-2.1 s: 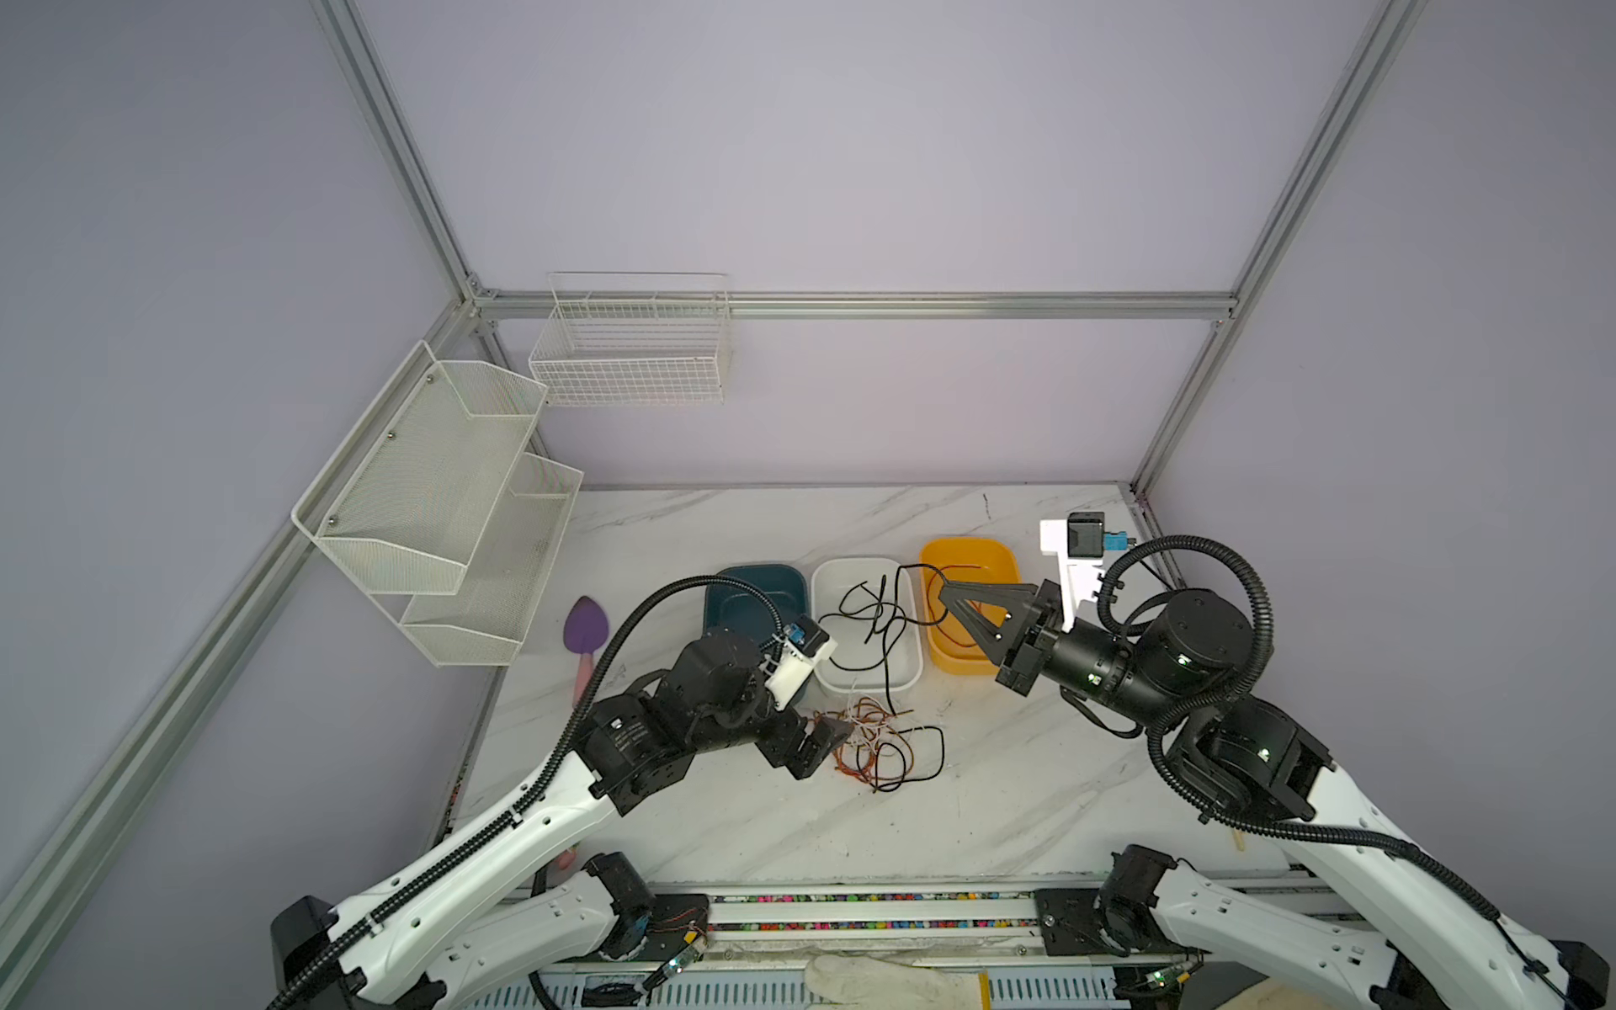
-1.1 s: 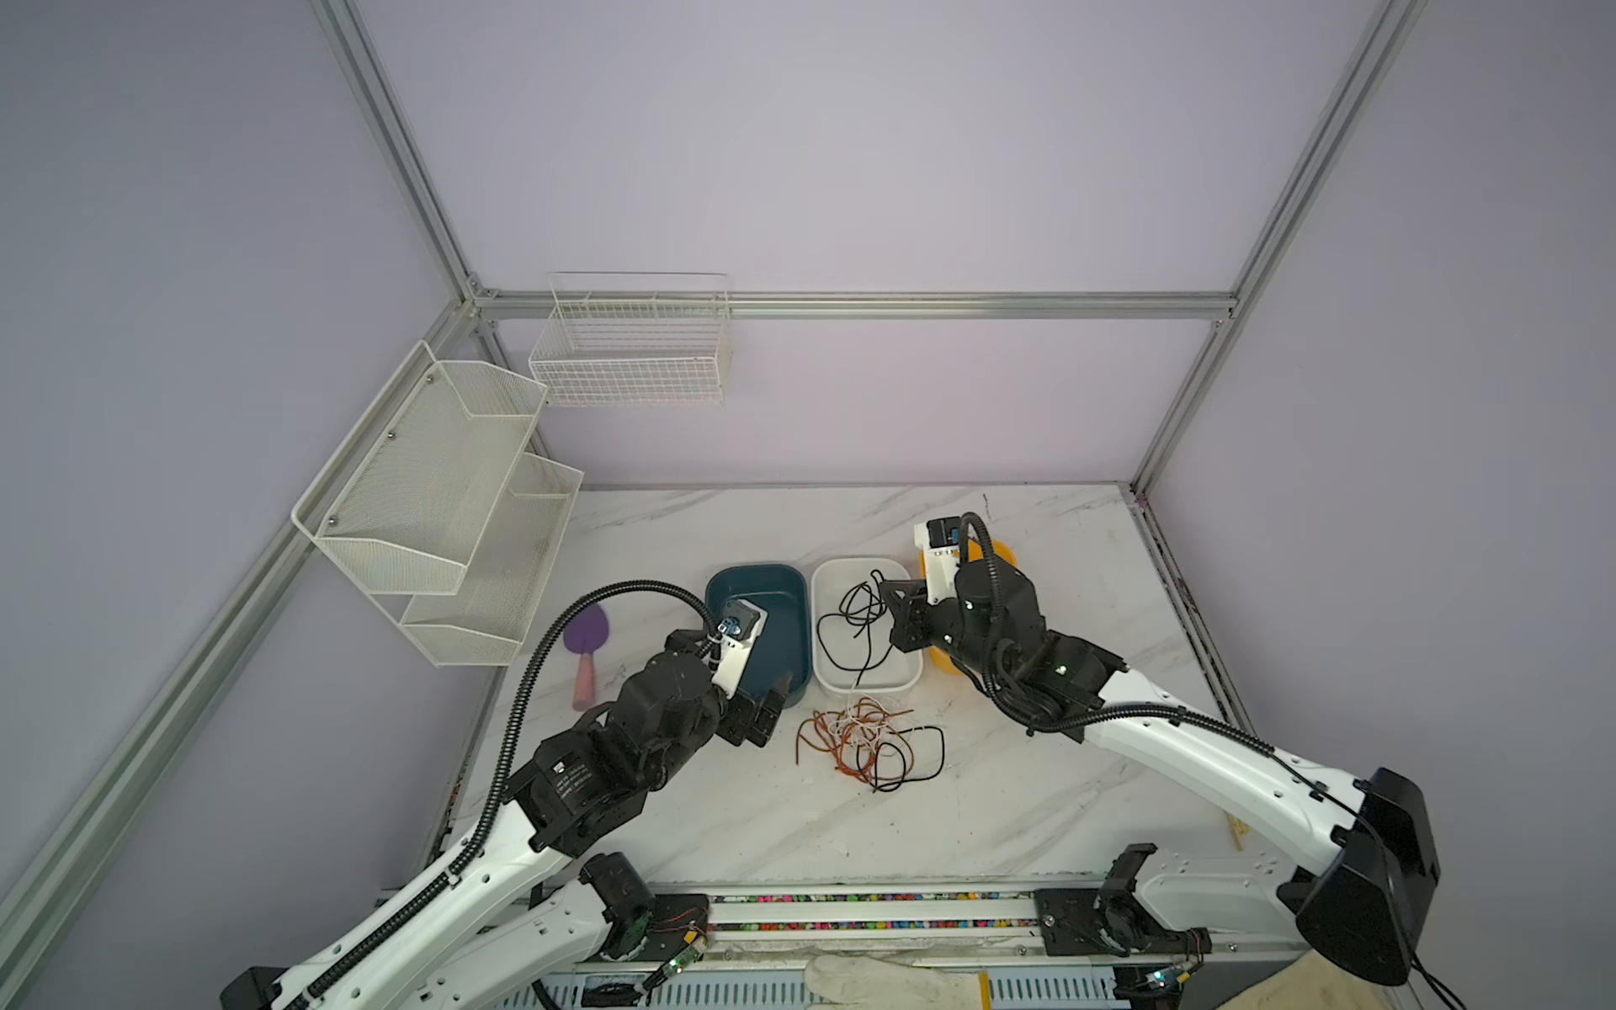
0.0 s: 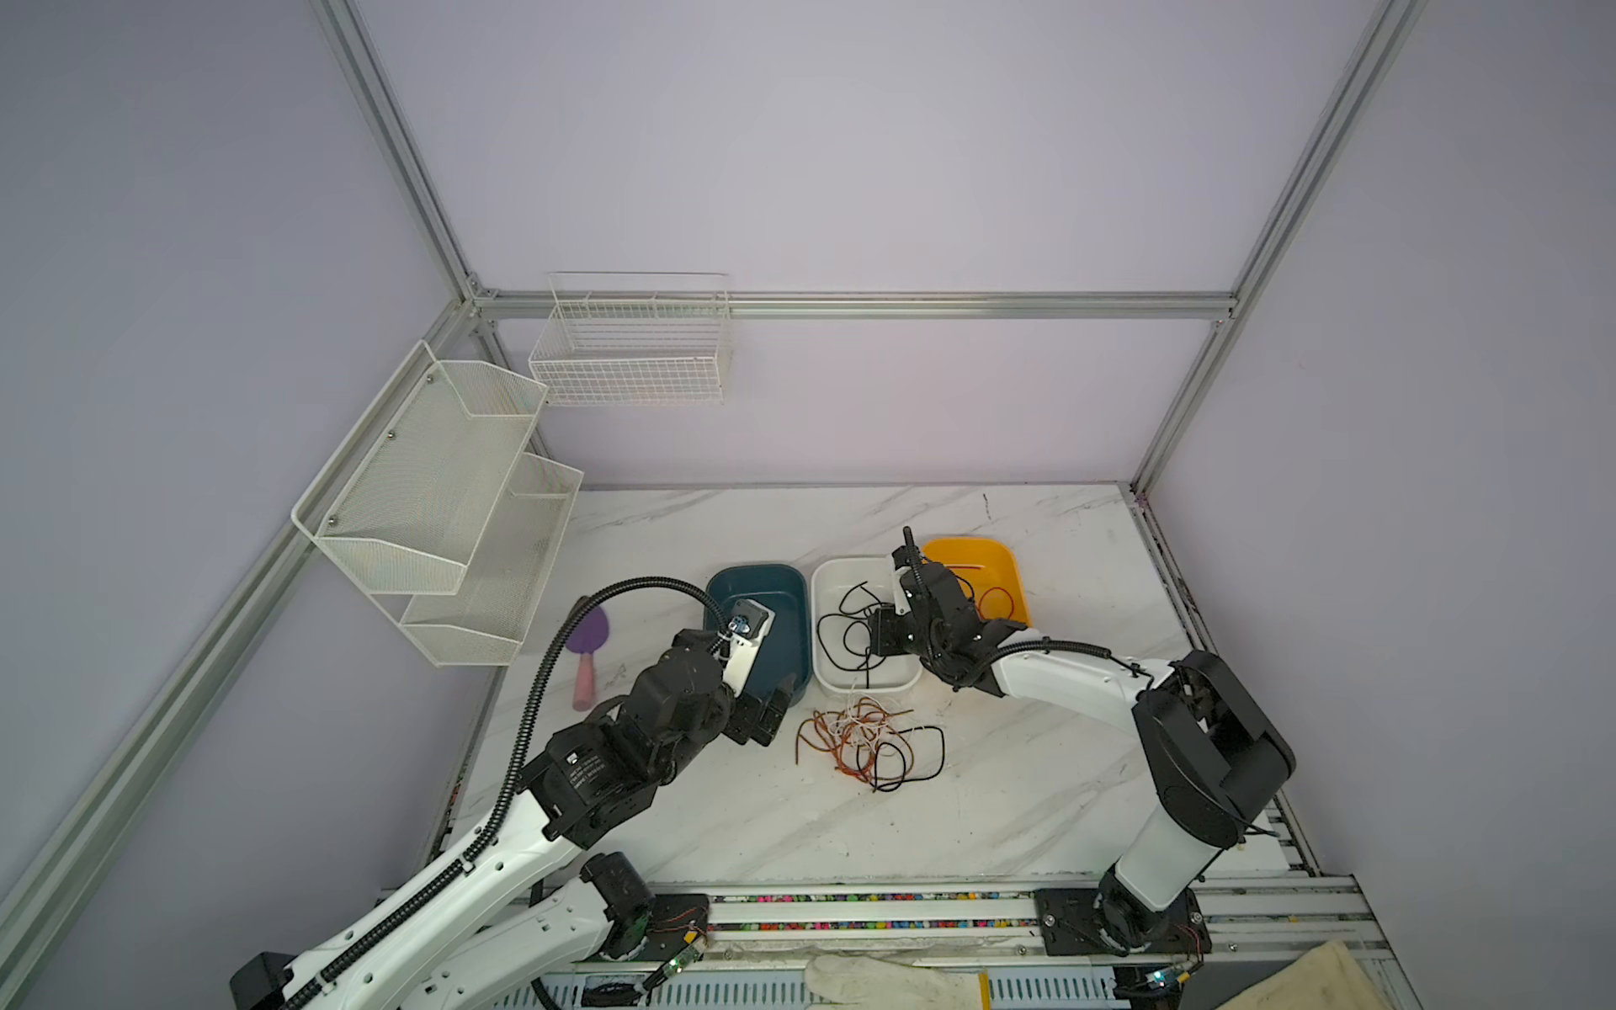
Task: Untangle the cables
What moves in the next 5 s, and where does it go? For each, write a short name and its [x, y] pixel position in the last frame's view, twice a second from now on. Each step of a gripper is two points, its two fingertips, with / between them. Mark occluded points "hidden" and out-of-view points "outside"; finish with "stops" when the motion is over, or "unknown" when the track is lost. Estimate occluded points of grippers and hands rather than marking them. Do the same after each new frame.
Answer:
black cable: [904, 757] [904, 757] [904, 757] [904, 757] [904, 757] [904, 757] [904, 757] [905, 757] [914, 752] [932, 726] [947, 701]
robot's left gripper: [726, 636]/[792, 677] [728, 637]/[794, 679] [729, 637]/[795, 679] [734, 640]/[798, 682] [740, 644]/[803, 688] [766, 667]/[822, 715] [790, 695]/[839, 746] [793, 705]/[840, 756] stops
robot's right gripper: [870, 620]/[872, 619] [862, 621]/[872, 621] [872, 613]/[895, 611] [915, 672]/[944, 670] [935, 723]/[964, 726] [935, 738]/[956, 742] [936, 742]/[950, 744] [940, 741]/[944, 741] [949, 736]/[951, 736] [972, 701]/[973, 702] [991, 679]/[993, 679]

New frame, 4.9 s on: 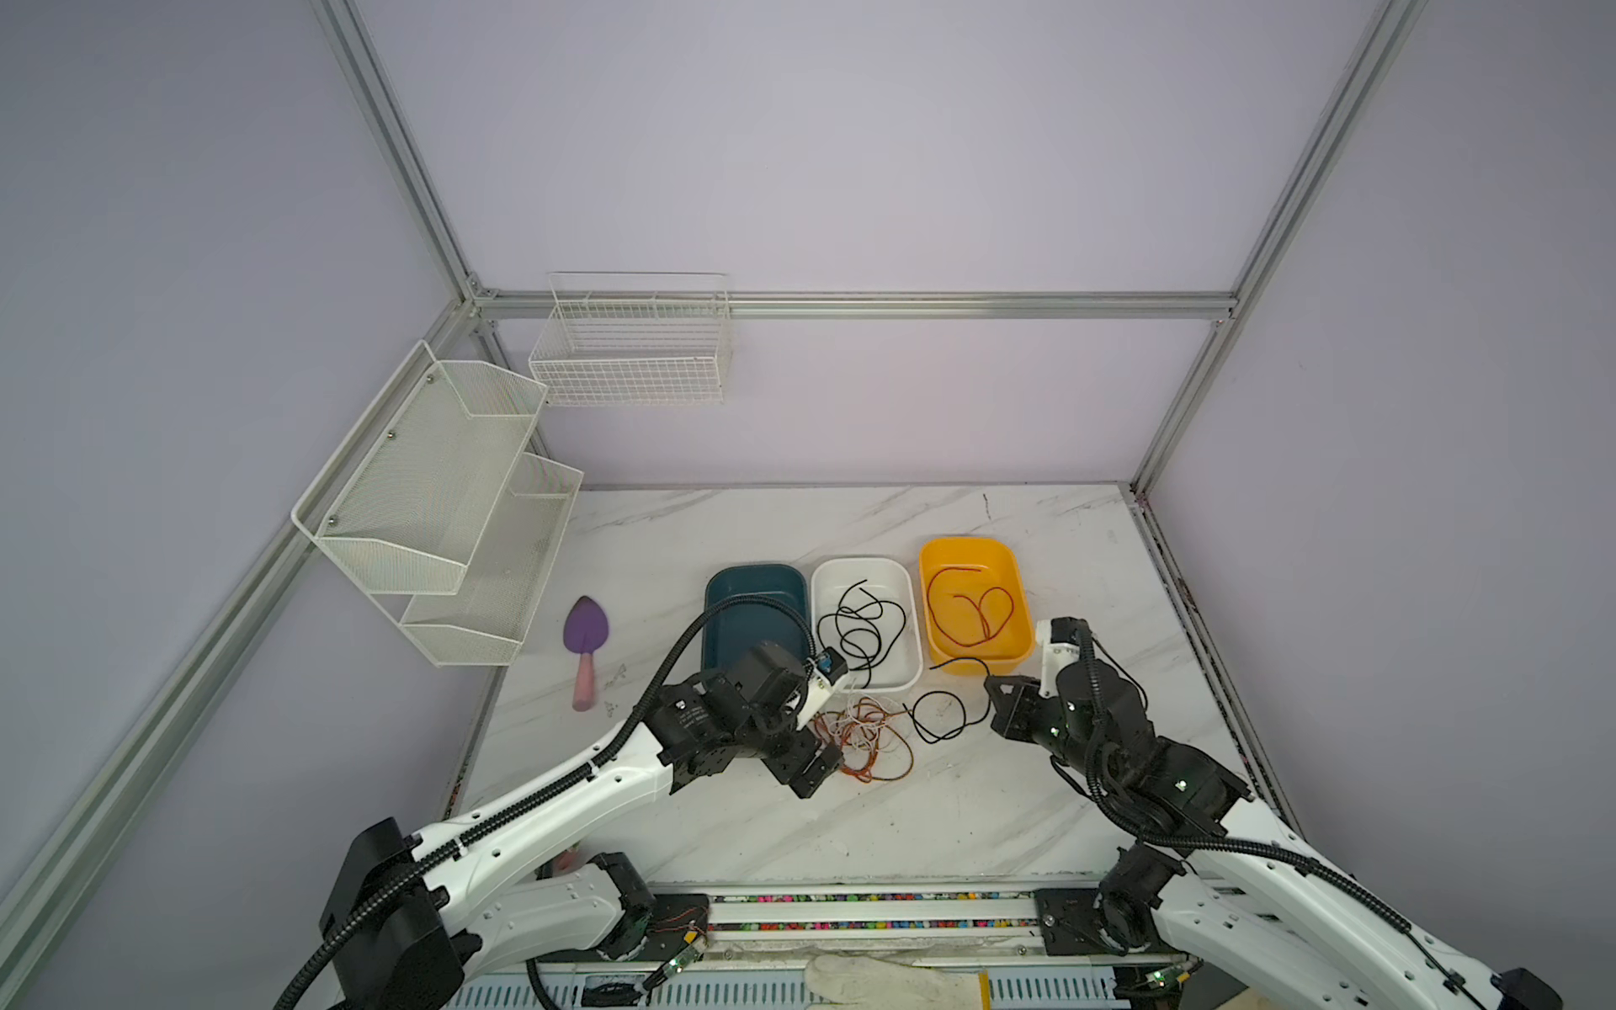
black cable: [947, 704] [947, 677] [900, 645] [875, 645] [865, 648] stops
robot's left gripper: [794, 710]/[840, 763] [795, 711]/[841, 764] [793, 710]/[840, 763] [793, 709]/[840, 763] [792, 709]/[839, 762] [792, 709]/[839, 762] [792, 709]/[839, 762] [805, 735]/[849, 790] [834, 754]/[880, 810] [851, 719]/[903, 765] [834, 741]/[875, 766]
robot's right gripper: [989, 681]/[990, 681] [991, 653]/[993, 653] [942, 620]/[944, 621] [905, 612]/[906, 612] [890, 622]/[892, 622] [887, 627]/[888, 627] [884, 627]/[890, 627] [883, 610]/[912, 609] [932, 605]/[979, 600] [996, 614]/[1049, 610] [997, 617]/[1050, 615]

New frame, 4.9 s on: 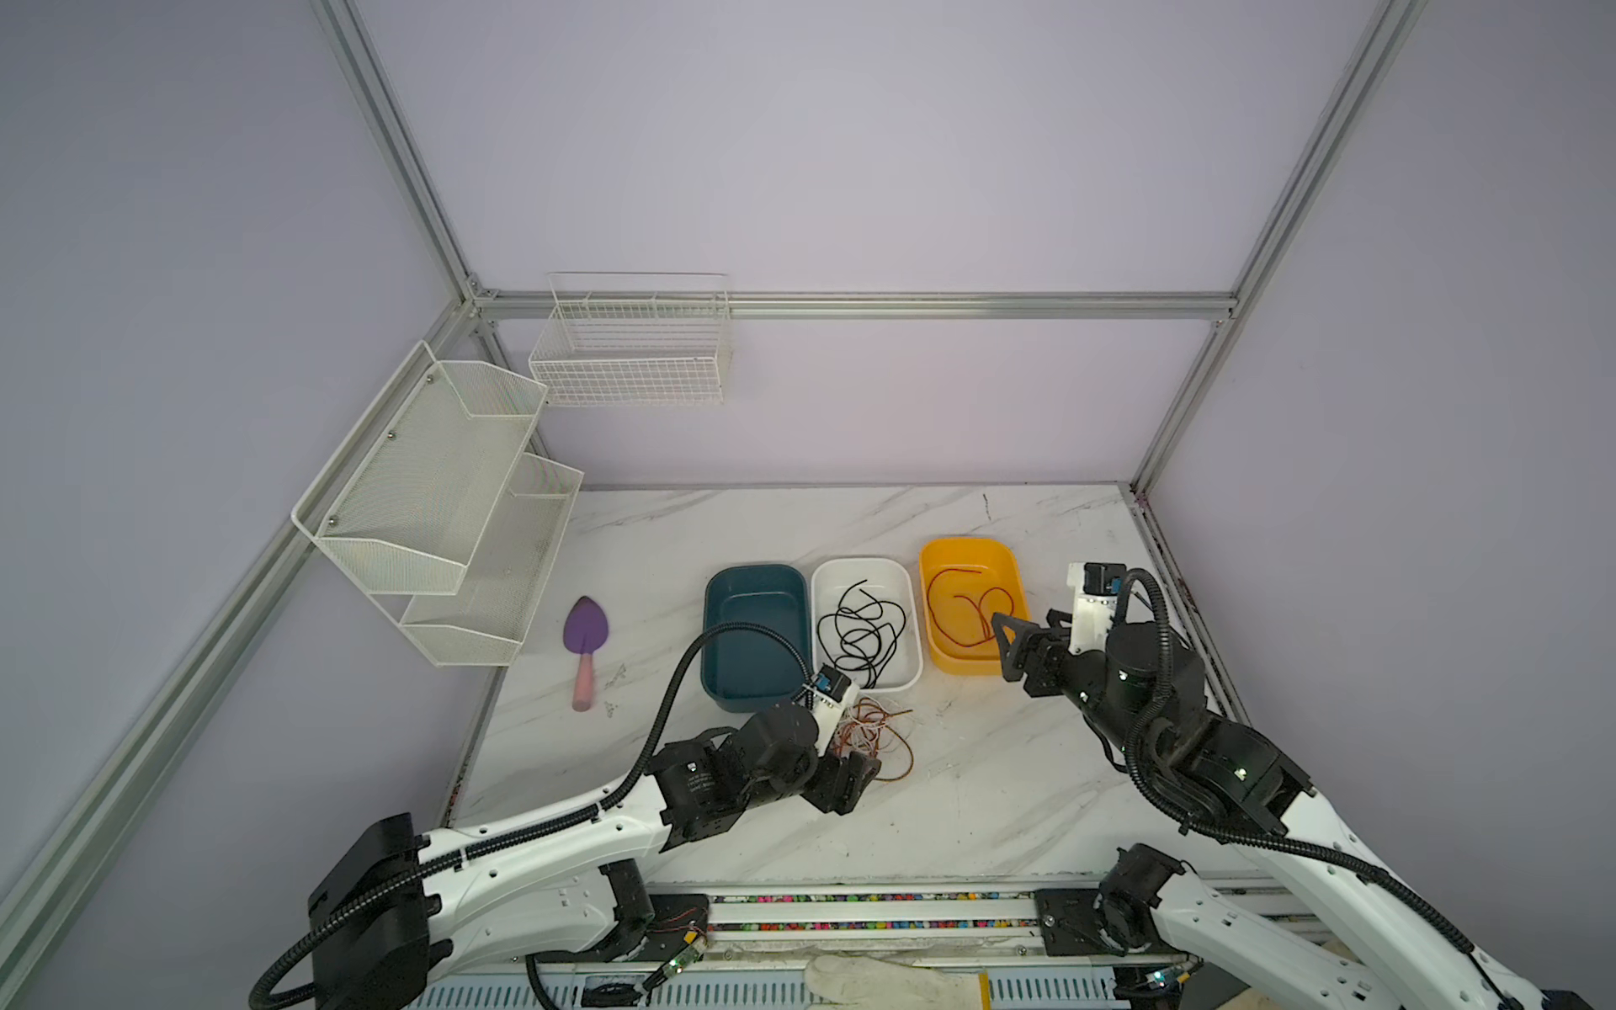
long orange-red cable: [861, 745] [861, 745] [861, 745] [861, 745] [861, 745] [855, 751] [848, 759] [844, 768] [842, 775] [839, 781] [825, 787]
robot's left gripper: [835, 737]/[878, 766] [835, 748]/[865, 762] [830, 751]/[852, 759] [830, 753]/[846, 759] [837, 754]/[842, 756] [833, 756]/[836, 756] [818, 761]/[820, 762] [825, 745]/[827, 746] [830, 735]/[832, 735] [838, 735]/[840, 736] [826, 728]/[828, 729]
robot's right gripper: [995, 617]/[1048, 615] [997, 616]/[1050, 614] [997, 616]/[1050, 614] [997, 616]/[1050, 615] [996, 617]/[1049, 615] [996, 617]/[1049, 615] [950, 639]/[996, 630] [891, 708]/[925, 688] [875, 733]/[907, 714] [871, 709]/[887, 702] [887, 704]/[889, 704]

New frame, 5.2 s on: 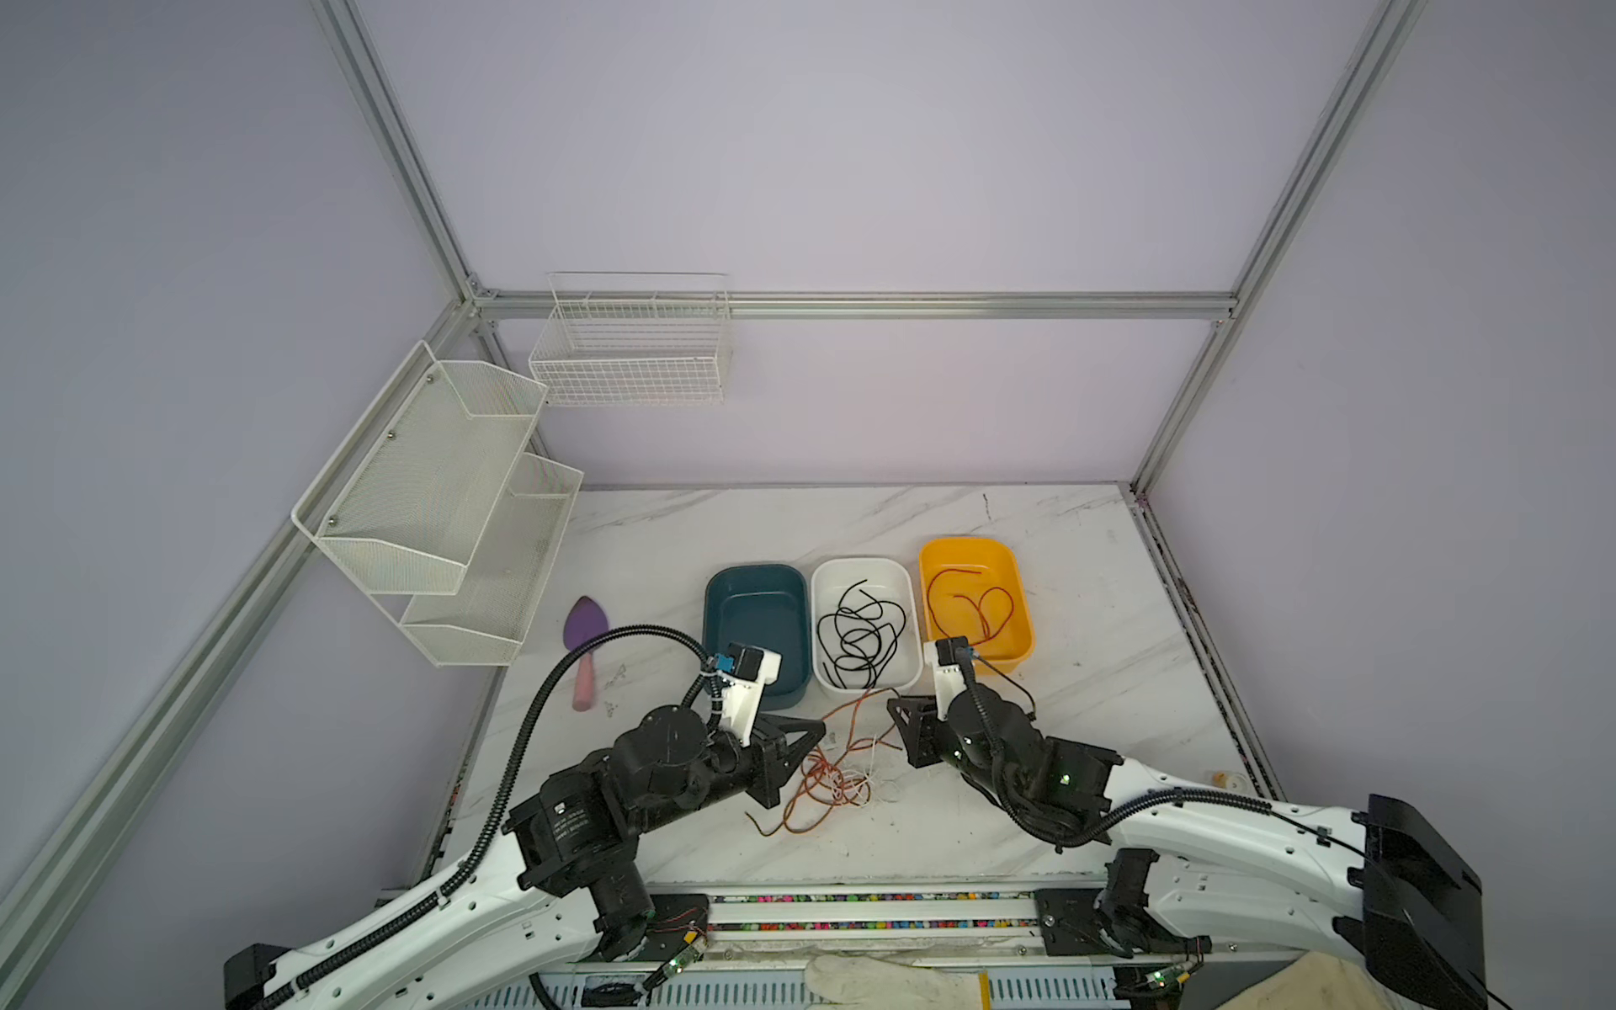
red cable: [853, 735] [870, 722] [892, 693] [911, 656] [943, 615] [978, 603] [988, 608] [979, 614] stops
white cable: [848, 780] [874, 797] stops
robot's left gripper: [821, 727]/[823, 728] [825, 714]/[827, 715] [858, 674]/[861, 675] [878, 634]/[880, 635] [909, 580]/[911, 581] [957, 560]/[959, 561] [977, 558]/[979, 559] [968, 581]/[970, 582] [960, 586]/[962, 586] [945, 592]/[947, 592] [946, 594]/[949, 595]
robot's right gripper: [890, 703]/[902, 700] [909, 699]/[945, 693] [914, 701]/[949, 692] [984, 649]/[1035, 653] [1087, 621]/[1146, 638] [1083, 626]/[1146, 641] [1072, 634]/[1134, 647] stops

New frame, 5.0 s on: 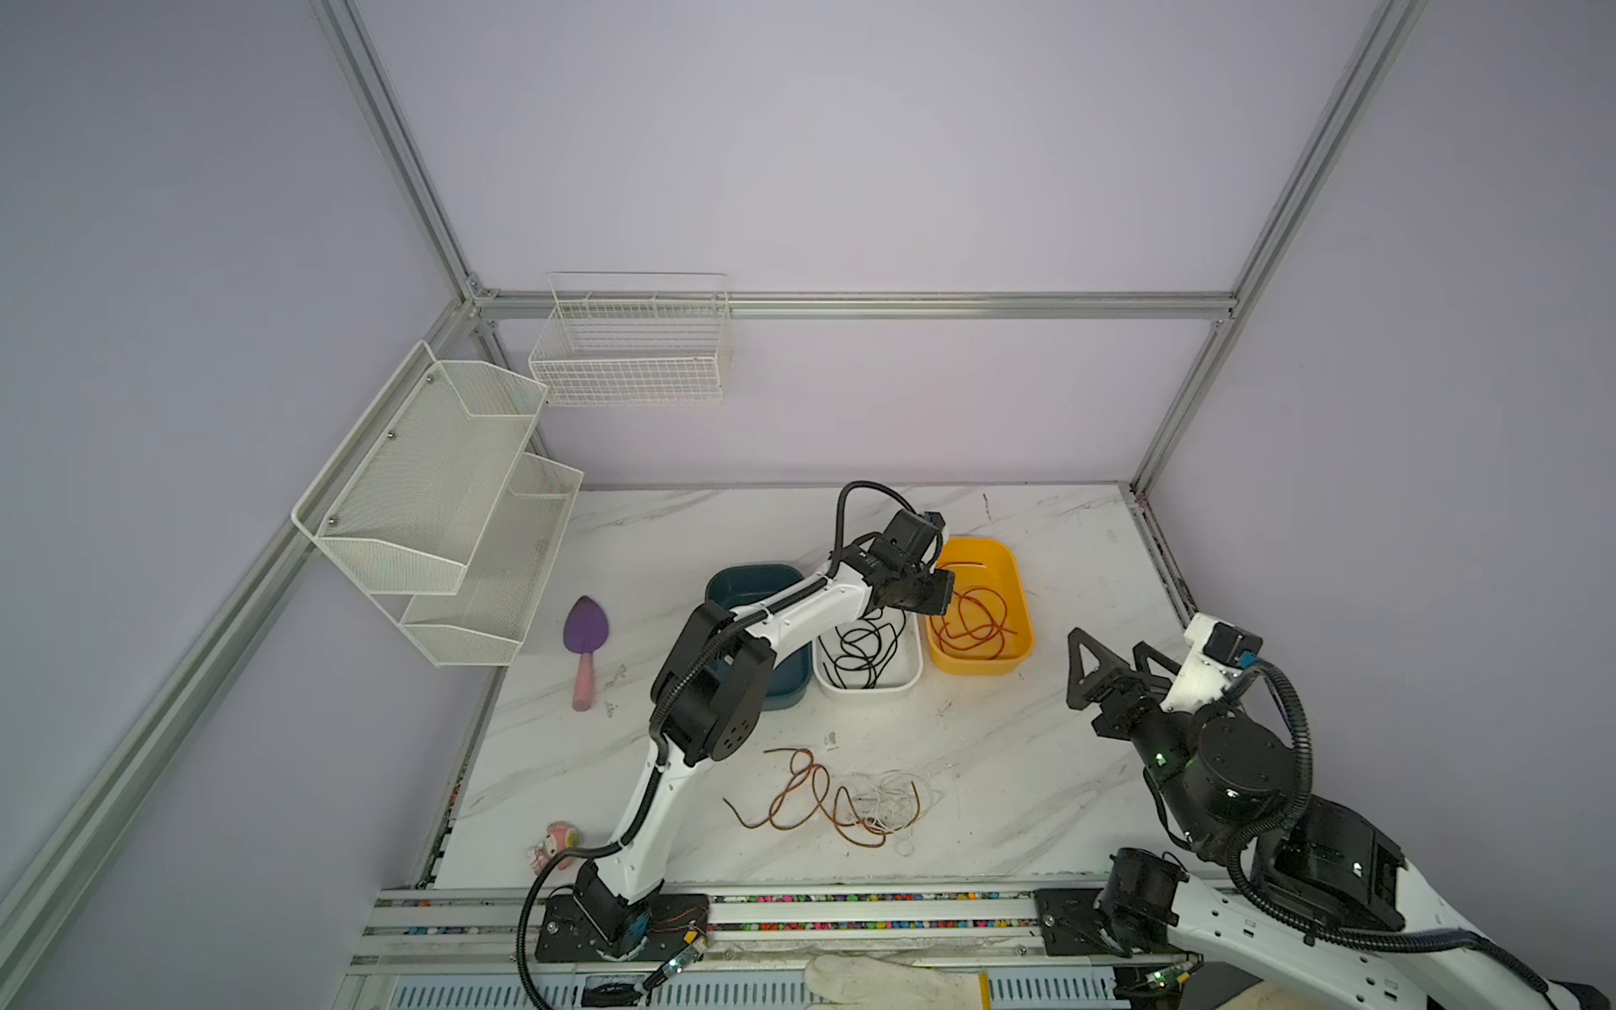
white cable: [879, 800] [879, 800] [879, 800] [879, 800] [879, 800] [879, 800] [879, 800] [879, 800] [879, 800] [884, 790] [889, 763]
robot's left gripper: [946, 594]/[949, 595] [940, 581]/[964, 586] [932, 551]/[972, 562] [857, 510]/[922, 541] [733, 598]/[804, 634] [718, 646]/[784, 683] [716, 647]/[782, 685] [720, 649]/[785, 688] [722, 650]/[786, 689] [725, 652]/[788, 692] [743, 659]/[802, 705]
robot's right gripper: [1070, 632]/[1131, 646] [1069, 632]/[1130, 645] [1053, 632]/[1118, 643] [989, 643]/[1059, 642] [900, 691]/[959, 674] [859, 761]/[904, 743] [856, 803]/[890, 787] [862, 813]/[884, 802] [873, 809]/[879, 806] [887, 766]/[889, 766] [898, 702]/[901, 701]

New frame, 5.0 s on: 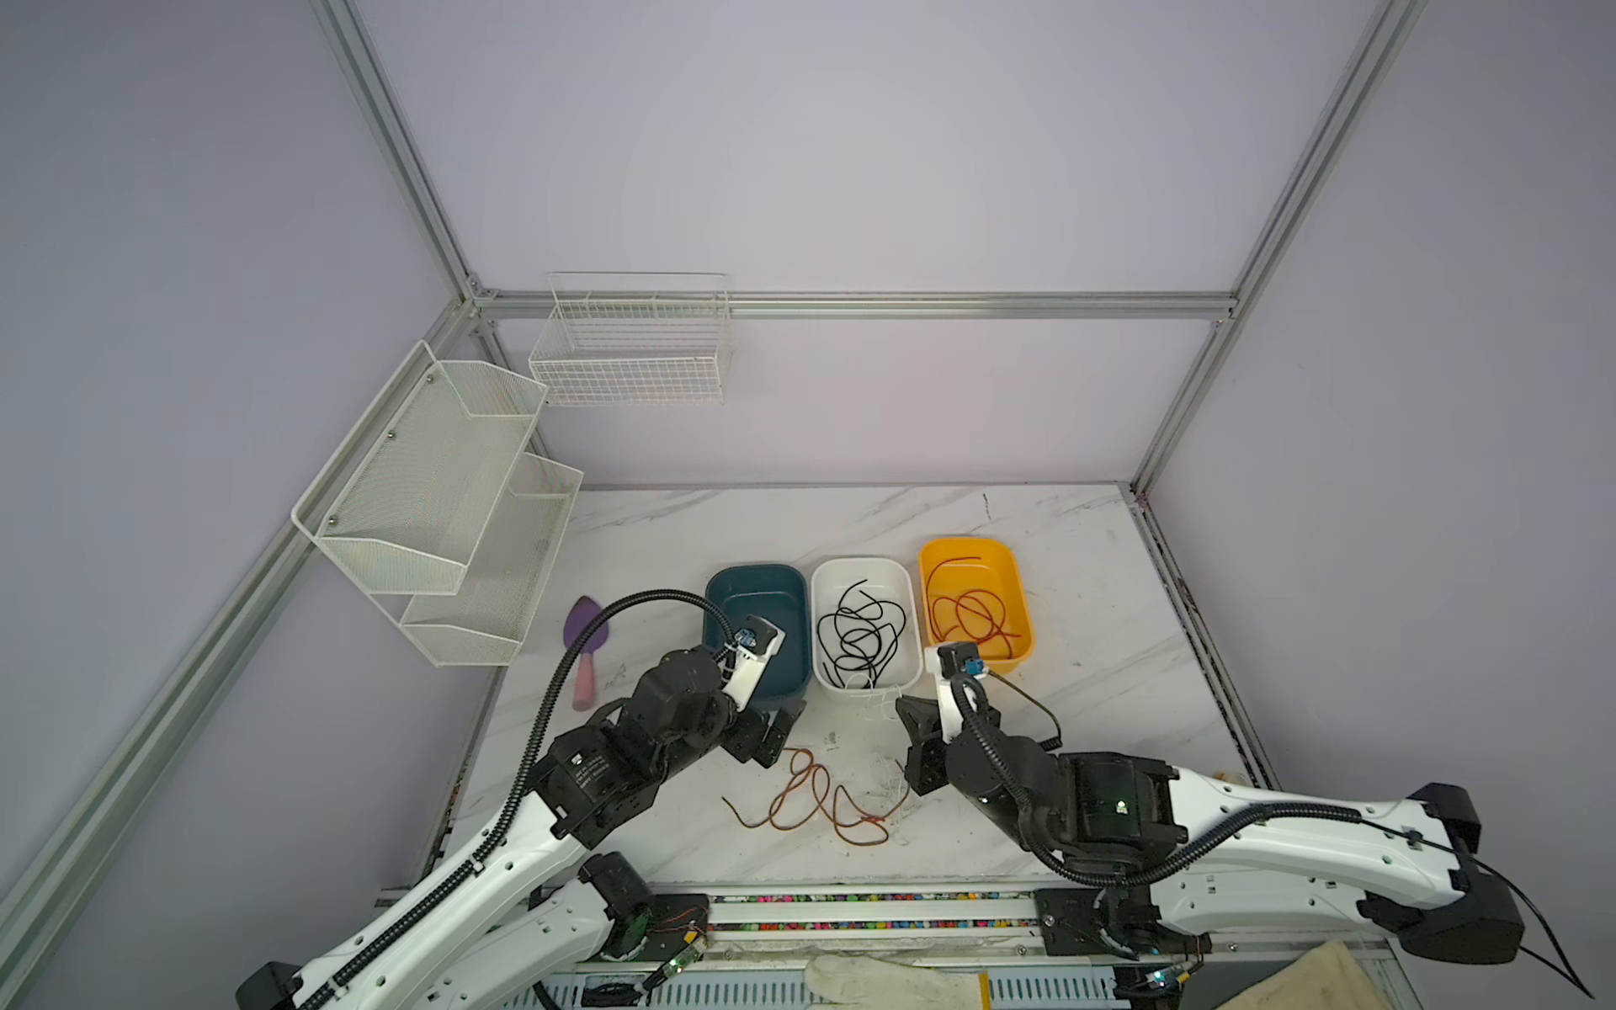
white cable: [889, 763] [884, 725] [873, 720] [862, 715] [862, 712] [857, 712] [851, 706] [849, 685] [840, 663] [826, 640] [824, 628]
robot's left gripper: [743, 659]/[802, 705] [764, 658]/[822, 699] [794, 660]/[836, 689] [823, 659]/[846, 680] [827, 671]/[848, 692] [837, 679]/[847, 689] [837, 683]/[838, 684] [831, 671]/[832, 671] [819, 606]/[821, 607] [812, 579]/[814, 581] [804, 562]/[806, 564]
robot's right gripper: [899, 702]/[901, 701] [904, 672]/[905, 671] [896, 681]/[898, 680] [884, 696]/[885, 695] [892, 694]/[893, 693] [882, 701]/[884, 700] [877, 707]/[878, 706] [871, 733]/[896, 704] [861, 747]/[894, 717] [842, 744]/[873, 714] [832, 765]/[861, 737]

